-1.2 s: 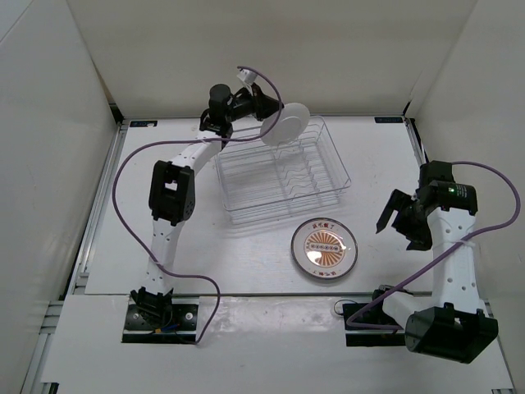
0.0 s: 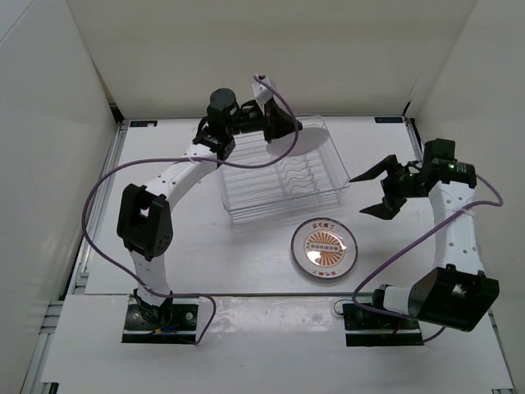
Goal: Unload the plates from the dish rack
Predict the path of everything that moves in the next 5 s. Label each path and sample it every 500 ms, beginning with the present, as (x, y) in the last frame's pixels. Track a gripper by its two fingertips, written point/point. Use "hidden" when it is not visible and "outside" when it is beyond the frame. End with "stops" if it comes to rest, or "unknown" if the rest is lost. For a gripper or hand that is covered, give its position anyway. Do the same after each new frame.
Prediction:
white plate with thin dark rim: (298, 141) (302, 167) (309, 177) (315, 187) (339, 165) (369, 166) (388, 213) (385, 231) (386, 230) (390, 233) (393, 234)
white wire dish rack: (281, 169) (281, 169) (281, 169) (281, 169) (281, 169) (281, 169) (281, 169) (281, 169) (287, 165) (308, 165) (324, 151)
robot's left gripper: (303, 126)/(303, 126) (308, 173)/(308, 173) (314, 181)/(314, 181) (321, 189)/(321, 189) (307, 160)/(312, 192) (204, 152)/(231, 153) (202, 188)/(225, 180) (215, 191)/(236, 181) (227, 169)/(234, 166) (248, 149)/(251, 148) (270, 144)/(273, 142)
robot's right gripper: (350, 182)/(360, 209) (348, 152)/(345, 182) (331, 166)/(332, 196) (320, 182)/(322, 196) (327, 171)/(327, 171) (376, 191)/(376, 191) (385, 235)/(385, 235) (386, 244)/(384, 269) (397, 248)/(394, 275) (402, 245)/(399, 274) (412, 230)/(420, 260)

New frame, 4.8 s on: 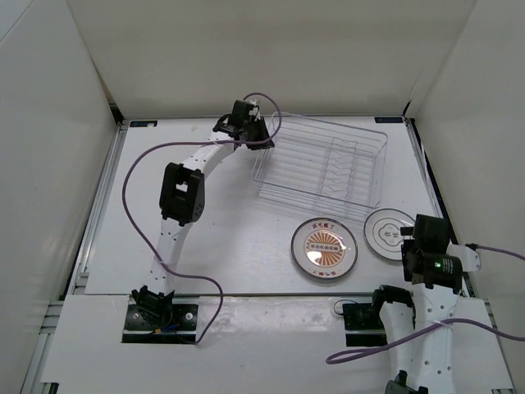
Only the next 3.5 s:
white wire dish rack: (320, 165) (327, 143) (331, 141) (339, 150) (342, 147) stops
robot's left gripper: (269, 146)/(273, 145) (266, 137)/(269, 135) (276, 141)/(279, 139) (283, 143)/(287, 141) (286, 146)/(297, 135) (282, 146)/(293, 131) (258, 130)/(272, 118) (172, 213)/(197, 203)
robot's right gripper: (409, 236)/(412, 266) (412, 228)/(425, 257) (409, 228)/(426, 255) (410, 228)/(428, 254) (417, 218)/(438, 245) (421, 215)/(443, 241) (421, 193)/(451, 214) (418, 201)/(450, 220)

